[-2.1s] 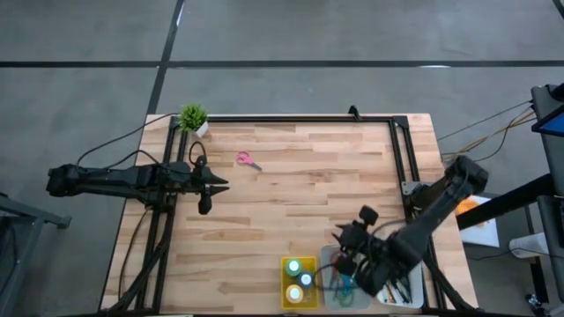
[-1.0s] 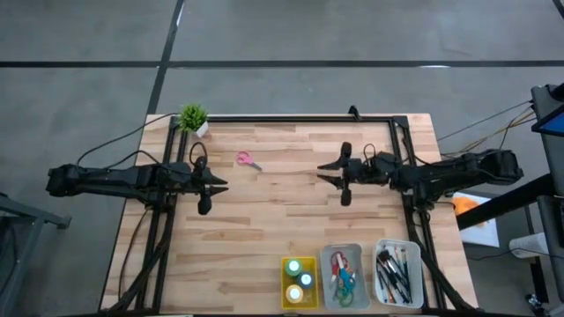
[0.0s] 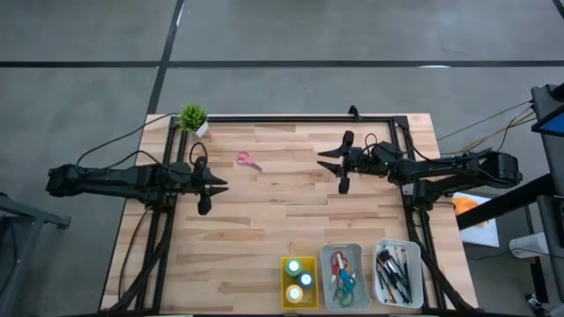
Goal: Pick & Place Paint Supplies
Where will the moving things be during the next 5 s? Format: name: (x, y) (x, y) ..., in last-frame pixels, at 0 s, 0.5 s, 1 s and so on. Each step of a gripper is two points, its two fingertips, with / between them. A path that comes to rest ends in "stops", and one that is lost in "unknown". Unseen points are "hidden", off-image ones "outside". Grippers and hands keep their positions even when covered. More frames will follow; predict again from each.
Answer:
robot's left gripper: (227, 183)/(228, 189) (227, 183)/(228, 189) (228, 182)/(229, 188) (234, 174)/(235, 178) (244, 167)/(247, 170) (253, 169)/(256, 171) (246, 160)/(250, 163) (239, 160)/(243, 162) (241, 160)/(245, 163) (245, 164)/(249, 167) (247, 165)/(250, 168)

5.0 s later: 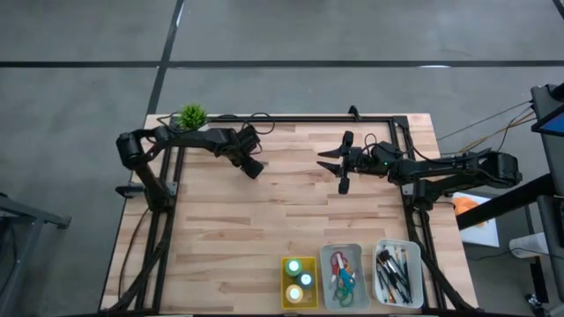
pink scissors: hidden hidden (255, 160) (262, 160) (282, 157) (293, 158) (301, 165) (308, 172) (310, 176) (307, 177) (305, 178)
robot's left gripper: (247, 165)/(250, 168) (247, 166)/(250, 168) (251, 167)/(251, 167) (257, 167)/(257, 167) (275, 162)/(275, 162) (287, 162)/(287, 162) (297, 164)/(297, 165) (303, 176)/(303, 177) (303, 182)/(304, 182) (301, 183)/(301, 183) (296, 184)/(296, 184)

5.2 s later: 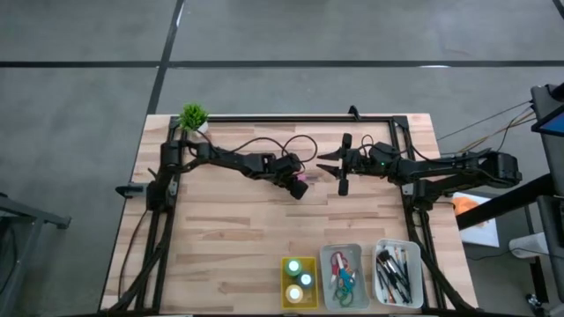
robot's left gripper: (296, 184)/(296, 184) (296, 184)/(297, 184) (297, 183)/(299, 185) (299, 181)/(303, 184) (299, 179)/(303, 182) (299, 176)/(301, 180) (296, 178)/(297, 183) (270, 186)/(270, 192) (245, 185)/(244, 191) (231, 185)/(230, 191) (223, 186)/(222, 192)

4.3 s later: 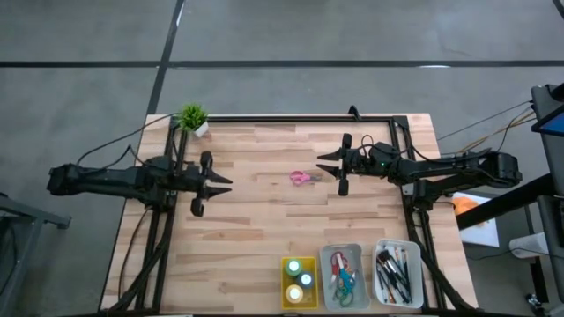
robot's left gripper: (234, 183)/(233, 190) (225, 186)/(224, 192) (223, 185)/(222, 192) (223, 186)/(222, 192) stops
robot's right gripper: (316, 164)/(317, 158) (316, 164)/(317, 158) (316, 164)/(317, 158) (316, 164)/(317, 158) (316, 164)/(317, 158) (316, 164)/(317, 158) (316, 164)/(317, 158) (298, 177)/(299, 172) (293, 184)/(293, 179) stops

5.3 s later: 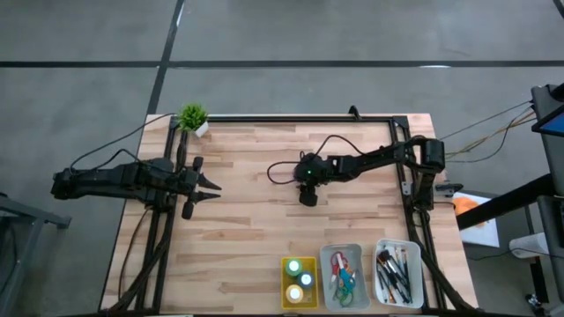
pink scissors: (305, 178) hidden hidden hidden hidden hidden (339, 201) (354, 237) (346, 263) (345, 270) (346, 271)
robot's right gripper: (296, 187)/(298, 178) (301, 189)/(303, 180) (302, 188)/(303, 182) (303, 186)/(303, 185) (304, 182)/(304, 182) (313, 183)/(313, 182) (331, 209)/(331, 209) (345, 250)/(344, 250) (344, 281)/(344, 280) (342, 285)/(342, 284) (341, 285)/(341, 285)

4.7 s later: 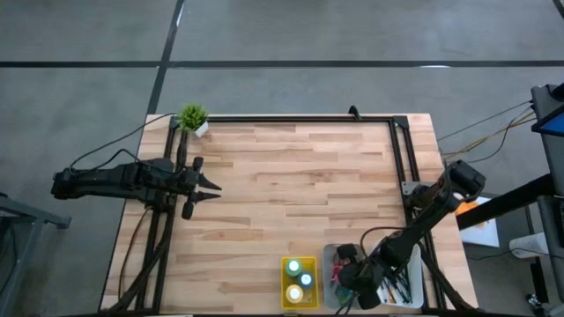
robot's right gripper: (342, 284)/(341, 284) (341, 288)/(340, 284) (342, 289)/(339, 283) (337, 269)/(336, 262) (324, 230)/(324, 224) (308, 199)/(308, 192) (313, 182)/(314, 176) (316, 177)/(316, 176) (337, 181)/(337, 181) (353, 179)/(353, 179) (359, 184)/(359, 184)

